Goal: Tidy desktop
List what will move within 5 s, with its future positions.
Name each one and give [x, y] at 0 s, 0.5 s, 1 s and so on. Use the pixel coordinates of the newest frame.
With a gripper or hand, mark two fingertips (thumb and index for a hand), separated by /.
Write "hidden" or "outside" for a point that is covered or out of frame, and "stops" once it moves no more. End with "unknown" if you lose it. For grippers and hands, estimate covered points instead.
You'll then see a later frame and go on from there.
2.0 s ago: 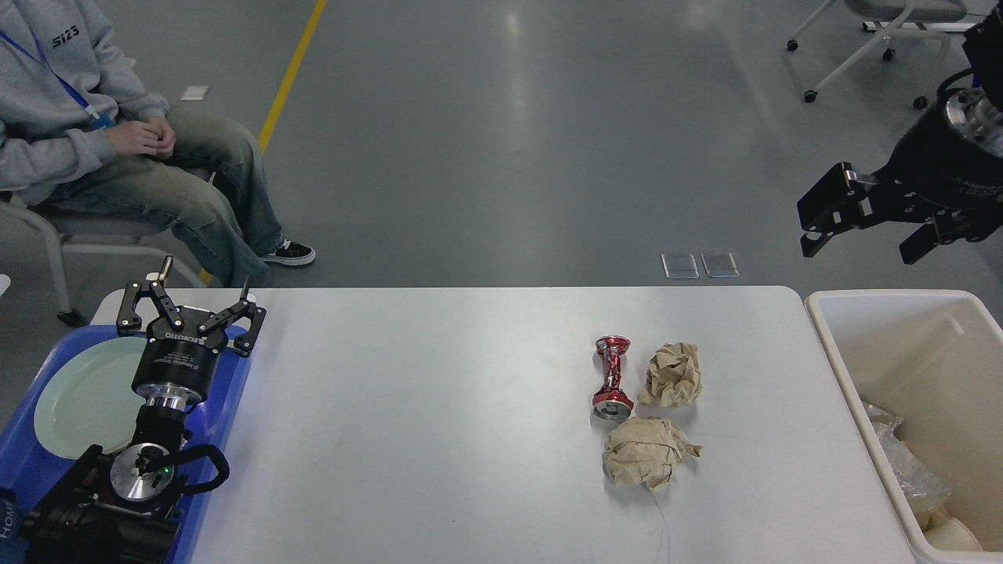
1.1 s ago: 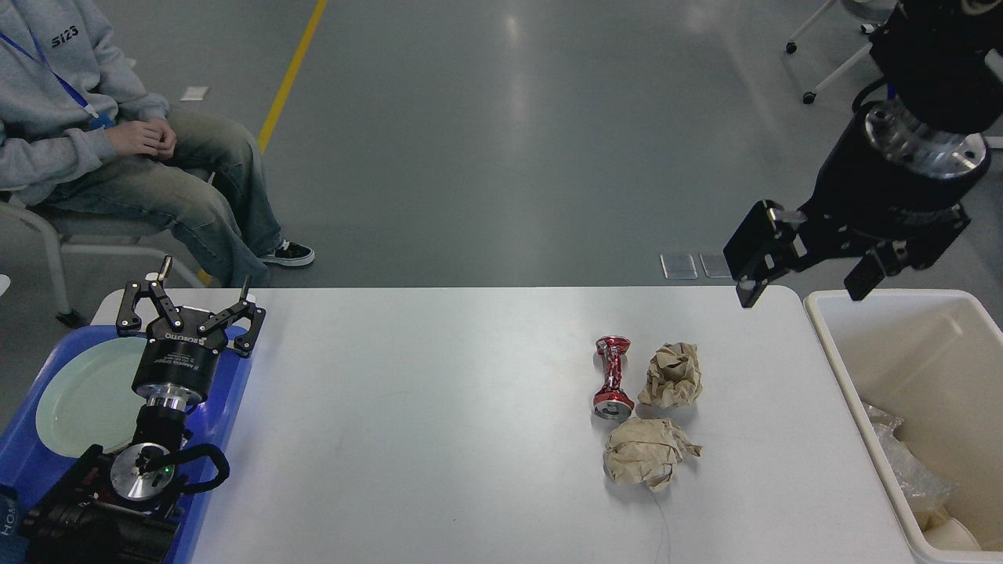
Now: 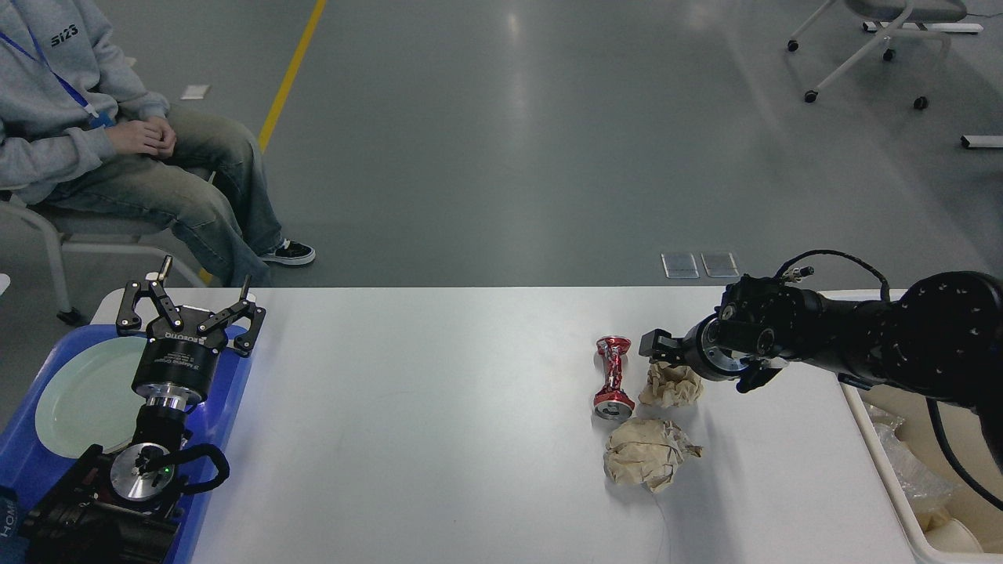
small crumpled brown paper ball: [672, 374] [672, 378] [677, 382] [717, 370] [829, 374] [895, 399] [959, 423] [975, 449] [948, 471] [934, 519] [934, 519]
hand on the left: [157, 128]/[165, 143] [157, 128]/[165, 143] [157, 128]/[165, 143] [157, 128]/[165, 143] [157, 128]/[165, 143] [156, 127]/[164, 141] [155, 125]/[163, 139] [154, 122]/[163, 136] [131, 133]/[142, 142] [85, 165]/[97, 175] outside
robot's right gripper: [659, 354]/[718, 370] [656, 367]/[711, 384] [682, 389]/[682, 389] [719, 374]/[719, 374] [823, 372]/[823, 372] [977, 393]/[977, 393] outside [984, 469]/[984, 469] [963, 440]/outside [962, 431]/outside [886, 325]/[972, 336]

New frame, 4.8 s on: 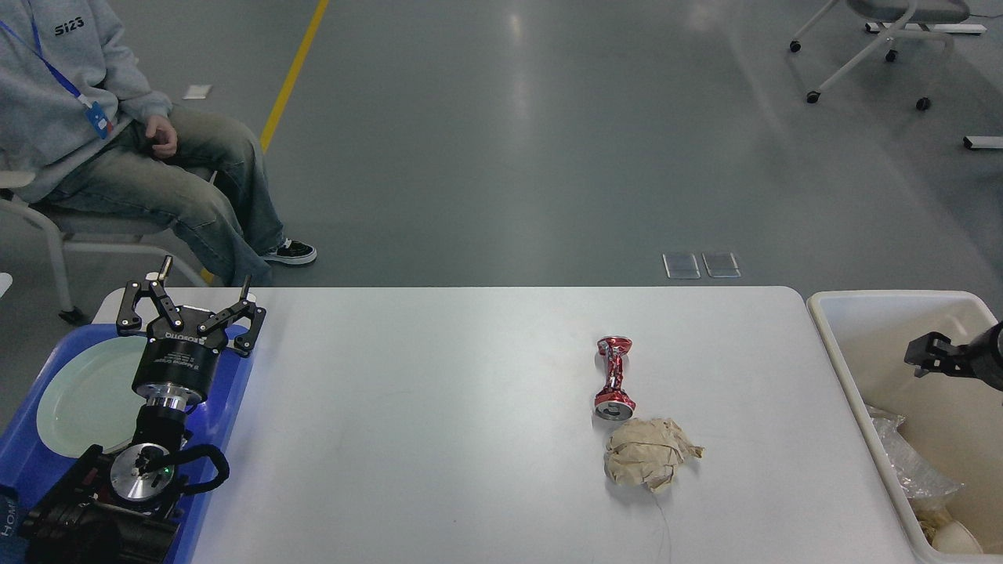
large crumpled brown paper: [649, 453] [649, 453] [649, 453] [649, 453] [649, 453] [648, 454] [646, 456] [645, 460] [684, 461] [831, 370] [915, 301]
hand on the right: [149, 135]/[154, 149] [148, 135]/[152, 150] [145, 146]/[154, 153] [149, 154]/[162, 159] stops
robot's right gripper: [923, 370]/outside [809, 233]/[898, 242] [768, 225]/[880, 218] [763, 313]/[866, 314] [656, 408]/[723, 439] [650, 411]/[683, 472] [624, 420]/[647, 480] [635, 458]/[635, 458] [677, 459]/[677, 459] [814, 394]/[814, 394] [870, 320]/[870, 320]

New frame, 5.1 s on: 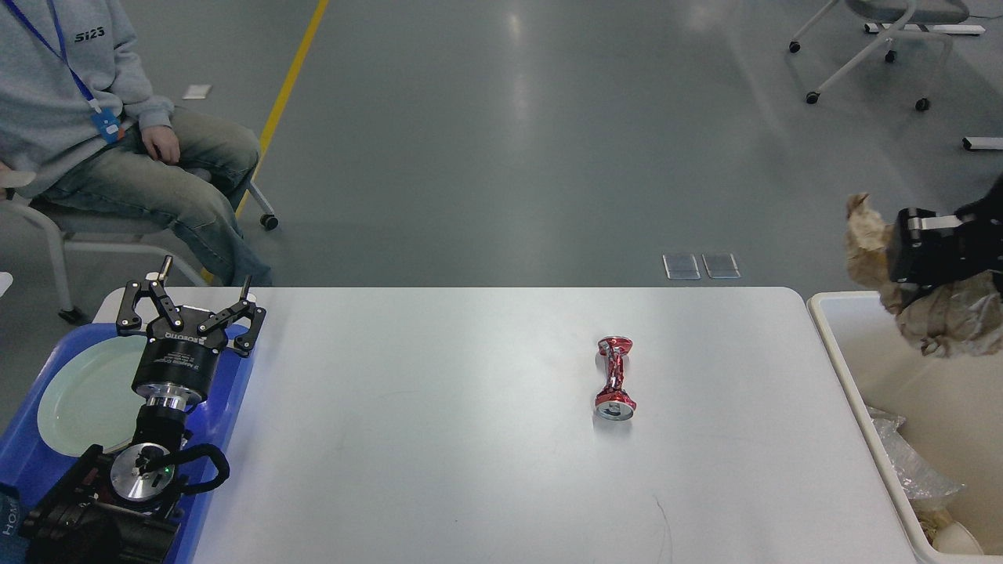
large crumpled brown paper: [928, 288] hidden hidden hidden [980, 429] hidden hidden hidden hidden hidden hidden
robot's right gripper: [908, 299]/[908, 299] outside outside [981, 447]/[981, 447] [928, 441]/[994, 485] [928, 445]/[995, 488] [899, 378]/[979, 399] [828, 289]/[923, 296] [755, 279]/[861, 273] [731, 276]/[832, 269] [627, 320]/[695, 323]

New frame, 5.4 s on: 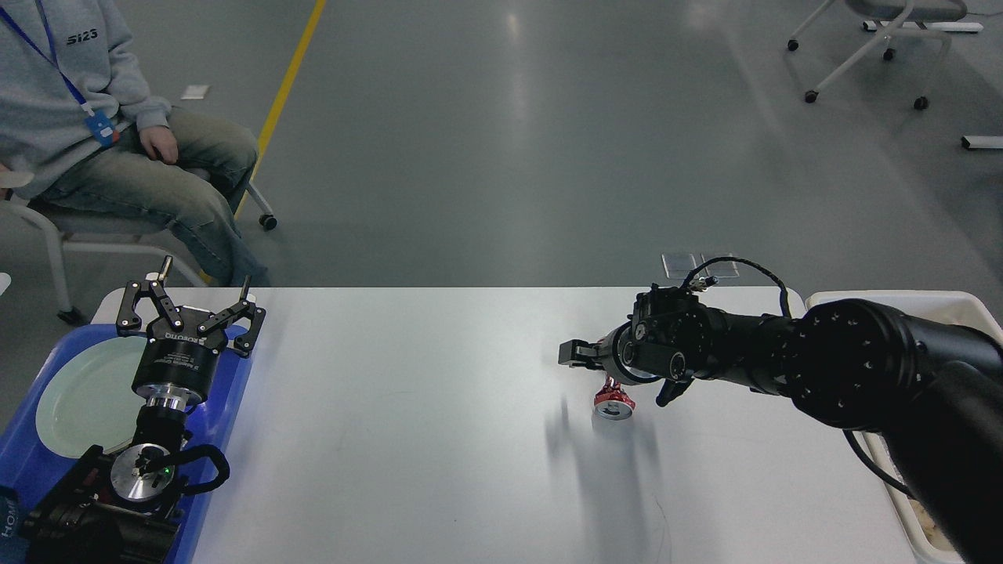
crushed red can: [613, 378] [613, 378] [614, 379] [633, 397] [649, 414] [671, 415] [755, 387] [862, 366] [985, 400] [967, 459] [960, 450]
robot's right gripper: [579, 358]/[636, 366] [582, 351]/[638, 360] [614, 382]/[643, 385] [634, 393]/[634, 393] [645, 391]/[645, 391] [658, 397]/[658, 397] [719, 391]/[719, 391] [815, 338]/[815, 338] outside outside [952, 421]/outside

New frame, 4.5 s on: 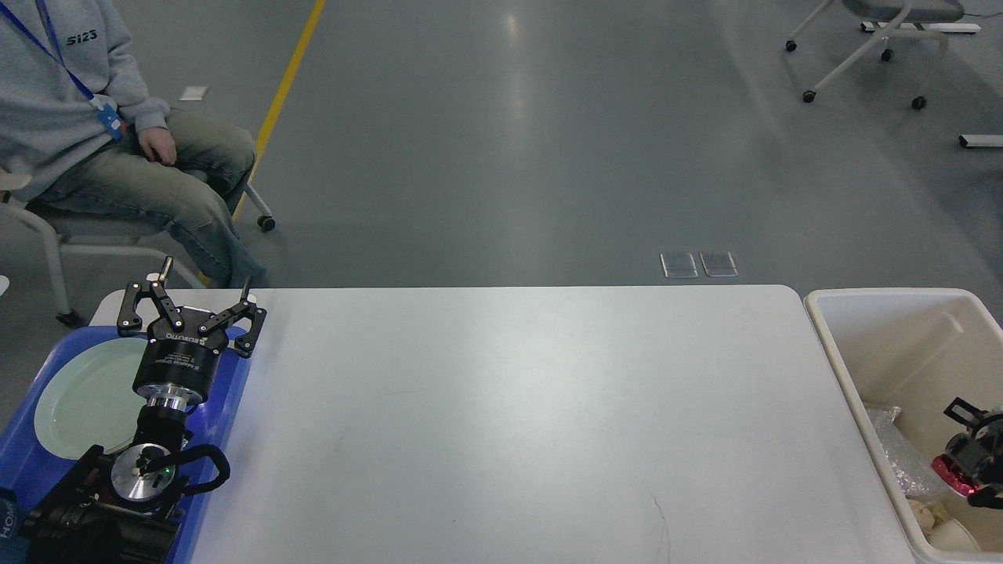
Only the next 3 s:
crushed red can: [965, 462] [960, 450] [932, 471] [898, 435] [884, 415] stops
robot's right gripper: [1000, 431]/[1000, 431] [953, 420]/outside [962, 419]/outside [964, 370]/outside [840, 234]/[822, 292] [789, 221]/[733, 260] unknown

